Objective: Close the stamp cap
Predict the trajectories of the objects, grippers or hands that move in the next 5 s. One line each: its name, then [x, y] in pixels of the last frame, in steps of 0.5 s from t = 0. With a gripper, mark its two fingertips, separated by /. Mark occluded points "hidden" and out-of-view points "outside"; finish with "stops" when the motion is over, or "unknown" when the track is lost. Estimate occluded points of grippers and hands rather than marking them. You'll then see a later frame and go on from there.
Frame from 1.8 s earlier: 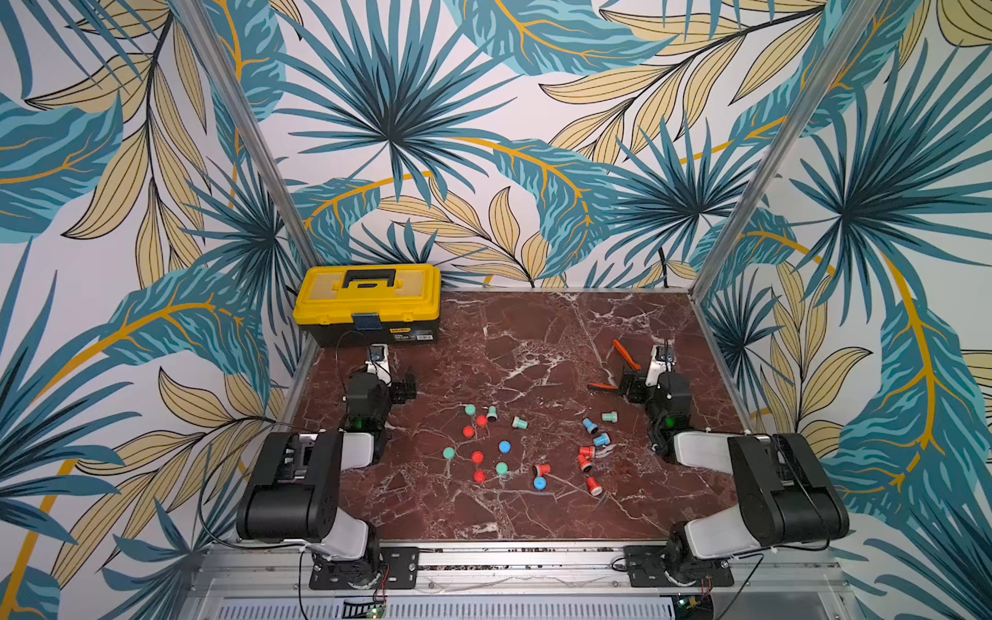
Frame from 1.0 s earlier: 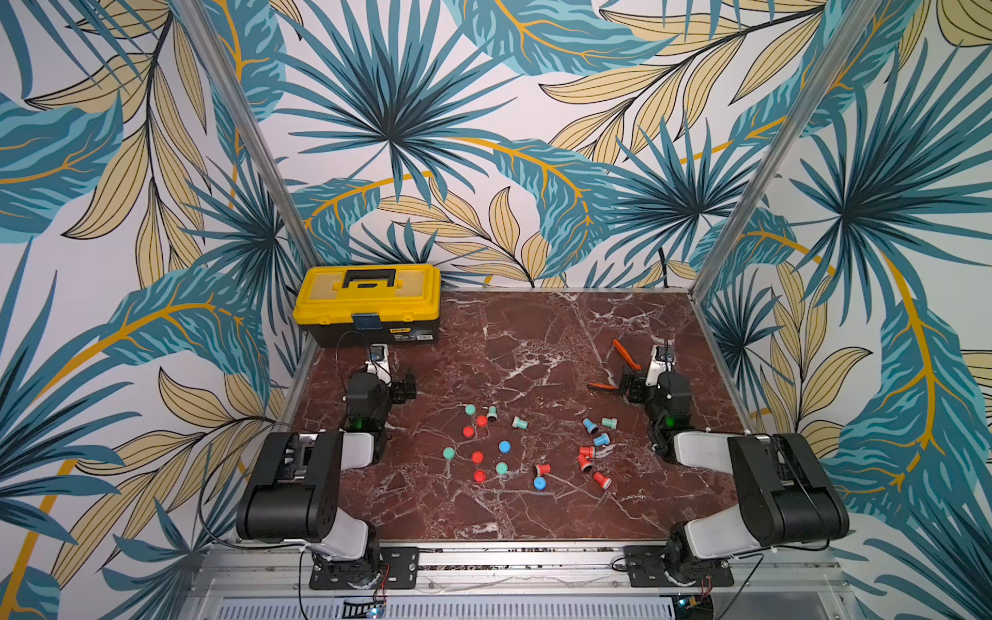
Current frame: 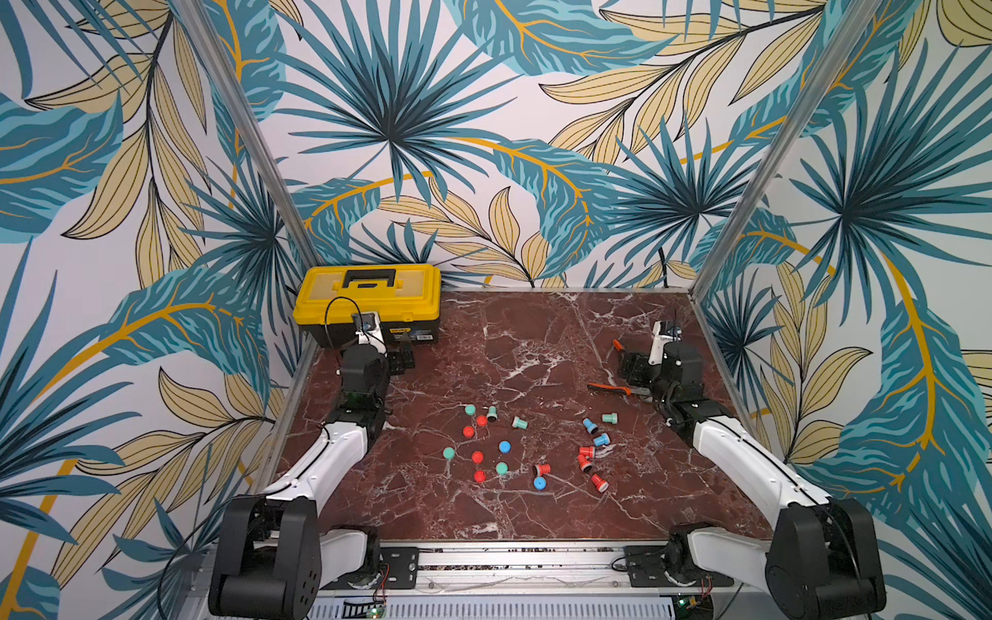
robot's left gripper: [364, 337]/[406, 333] [362, 336]/[403, 328] [357, 364]/[399, 355] [355, 364]/[397, 355] [356, 364]/[398, 355] [363, 366]/[403, 356] [364, 367]/[404, 356] [367, 366]/[406, 356] [407, 363]/[443, 363] [473, 373]/[502, 378] [501, 381]/[525, 383]
robot's right gripper: [619, 353]/[650, 358] [574, 397]/[599, 393] [550, 439]/[559, 418] [547, 468]/[546, 452] [545, 473]/[544, 461] [543, 470]/[542, 460] [542, 467]/[541, 457] [540, 462]/[540, 456] [527, 424]/[529, 417] [518, 395]/[520, 388] [513, 391]/[515, 383]

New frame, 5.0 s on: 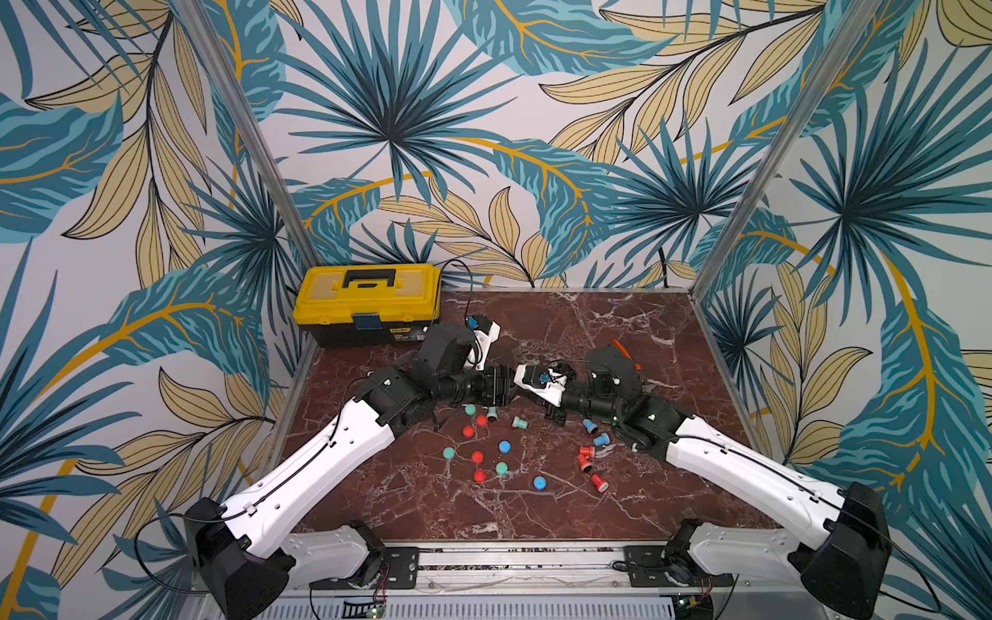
red stamp: hidden hidden hidden [524, 350] [527, 350] [528, 351] [527, 352] [525, 350] [515, 343] [505, 336] hidden
robot's left gripper: [501, 381]/[525, 383] [515, 385]/[525, 385] [509, 372]/[518, 372] [518, 344]/[522, 345] [522, 346]/[524, 347] [521, 347]/[523, 348] [519, 349]/[521, 350] [519, 349]/[521, 350] [487, 323]/[504, 326] [403, 349]/[431, 349] [377, 364]/[406, 363]
robot's right gripper: [513, 391]/[515, 383] [515, 390]/[518, 383] [525, 383]/[532, 365] [541, 371]/[552, 346] [527, 360]/[533, 339] [521, 356]/[525, 340] [520, 357]/[524, 343] [517, 355]/[520, 345] [520, 334]/[524, 327] [502, 341]/[508, 338] [478, 391]/[483, 390]

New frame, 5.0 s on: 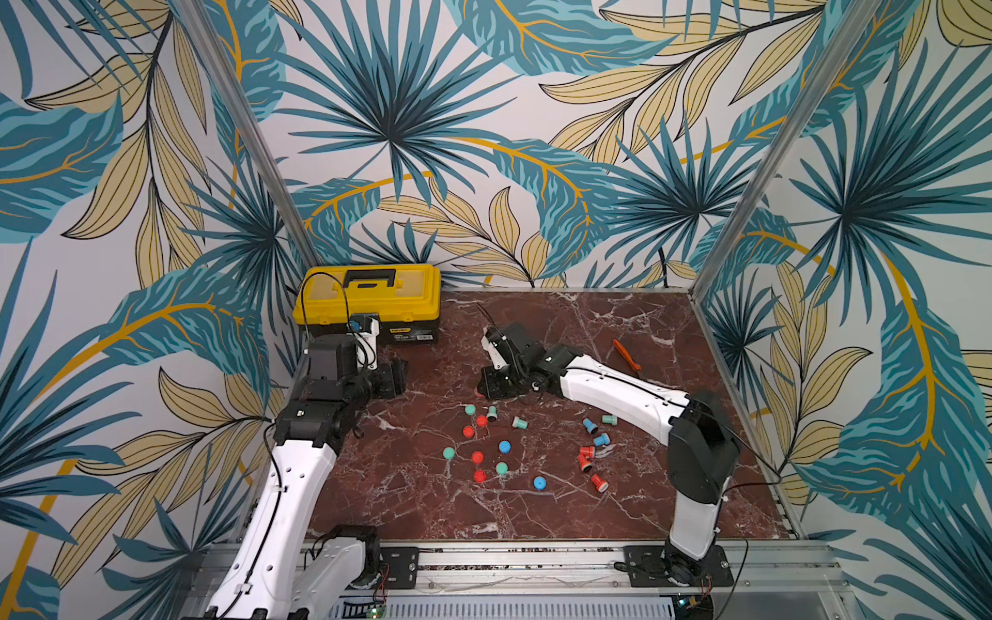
red stamp: hidden hidden hidden hidden hidden hidden hidden hidden [494, 432] hidden [544, 377]
red stamp cap: [481, 420] [481, 420] [481, 420] [481, 420] [481, 420] [482, 421] [484, 422] hidden [494, 436] hidden [544, 380]
robot's right gripper: [478, 391]/[483, 390] [471, 414]/[476, 413] [476, 418]/[481, 417] [476, 418]/[482, 417] [478, 418]/[483, 418] [478, 416]/[483, 416] [480, 418]/[485, 417] [484, 423]/[490, 422] [490, 432]/[495, 430] [491, 431]/[496, 429] [525, 378]/[531, 377]

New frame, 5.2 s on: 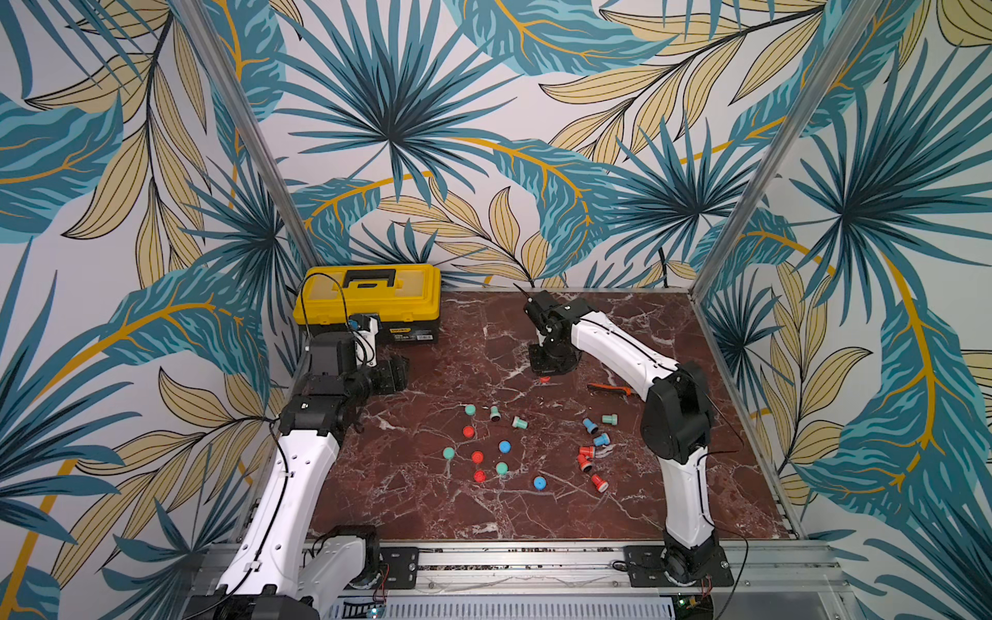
red stamp: [586, 451] [586, 451] [586, 451] [586, 451] [586, 451] [586, 451] hidden hidden hidden hidden [519, 363]
robot's left gripper: [377, 364]/[408, 361] [379, 365]/[410, 362] [380, 365]/[410, 362] [382, 363]/[412, 361] [387, 377]/[417, 375] [387, 377]/[416, 376] [387, 378]/[416, 376] [387, 377]/[416, 376] [388, 378]/[417, 376] [426, 375]/[451, 379] [488, 370]/[510, 390]
robot's right gripper: [542, 375]/[548, 374] [553, 386]/[558, 385] [548, 378]/[560, 377] [564, 387]/[576, 385] [581, 444]/[593, 441] [572, 455]/[582, 452] [574, 464]/[584, 460] [575, 465]/[583, 462] [570, 460]/[576, 458] [532, 399]/[538, 400] [523, 358]/[525, 361]

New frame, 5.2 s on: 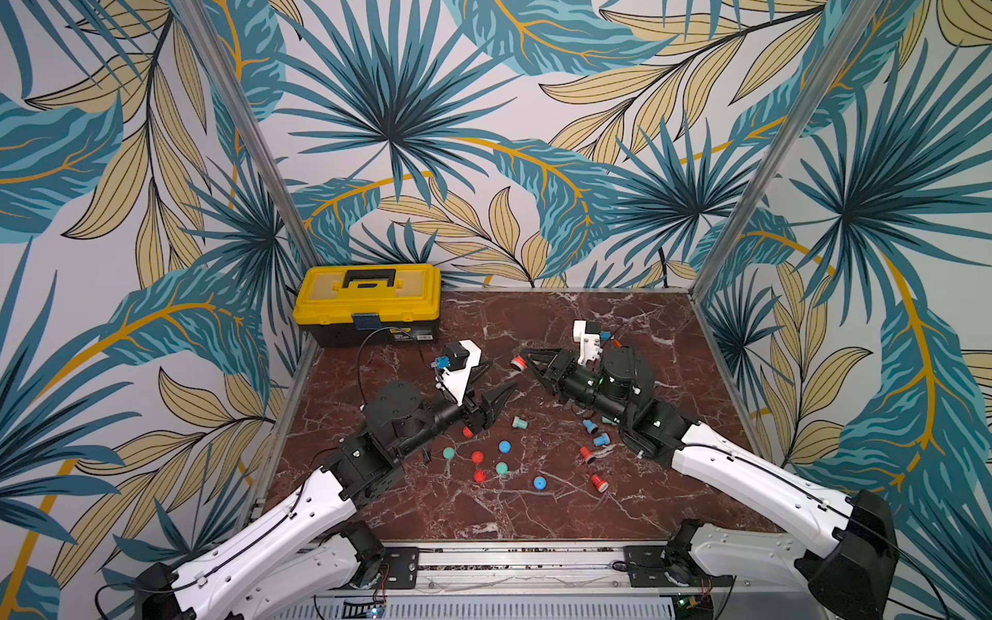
red stamp: [519, 363] [516, 353] [515, 355] [515, 353] [515, 350] [515, 350] [513, 355] [511, 368] [511, 397] [513, 417] [513, 420]
robot's left gripper: [495, 361]/[517, 382] [504, 354]/[522, 369] [507, 354]/[523, 367] [509, 348]/[525, 361] [509, 346]/[526, 358] [511, 346]/[527, 359] [512, 350]/[523, 359] [509, 363]/[518, 373] [515, 397]/[520, 412] [519, 412]/[522, 429] [518, 411]/[521, 436]
robot's right gripper: [521, 352]/[522, 356] [519, 343]/[520, 347] [517, 345]/[518, 348] [517, 345]/[517, 348] [518, 342]/[519, 345] [519, 341]/[519, 345] [515, 345]/[516, 348] [519, 353]/[523, 359] [527, 400]/[533, 397] [514, 420]/[515, 419] [513, 422]/[513, 421]

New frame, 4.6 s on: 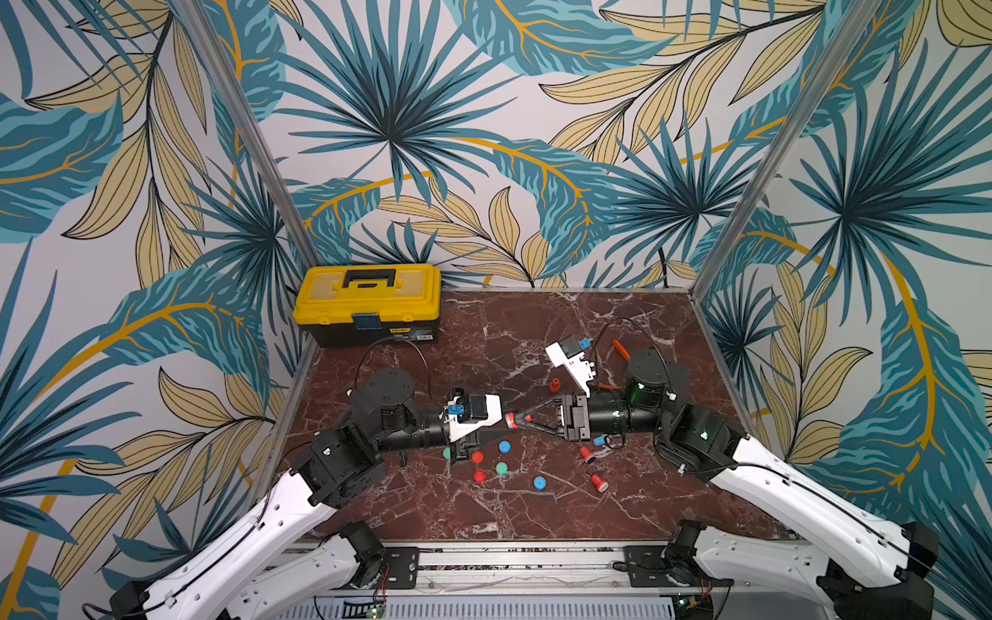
robot's left gripper: [519, 413]/[521, 430] [517, 404]/[522, 441] [458, 348]/[481, 379] [413, 373]/[444, 387] [391, 372]/[426, 383] stops
robot's right gripper: [514, 421]/[515, 420] [513, 423]/[513, 422] [513, 413]/[517, 412] [482, 426]/[487, 425] [464, 429]/[470, 428] [462, 427]/[468, 426] [467, 429]/[473, 428] [471, 431]/[477, 429] [472, 432]/[477, 431] [481, 443]/[486, 441] [486, 448]/[491, 445]

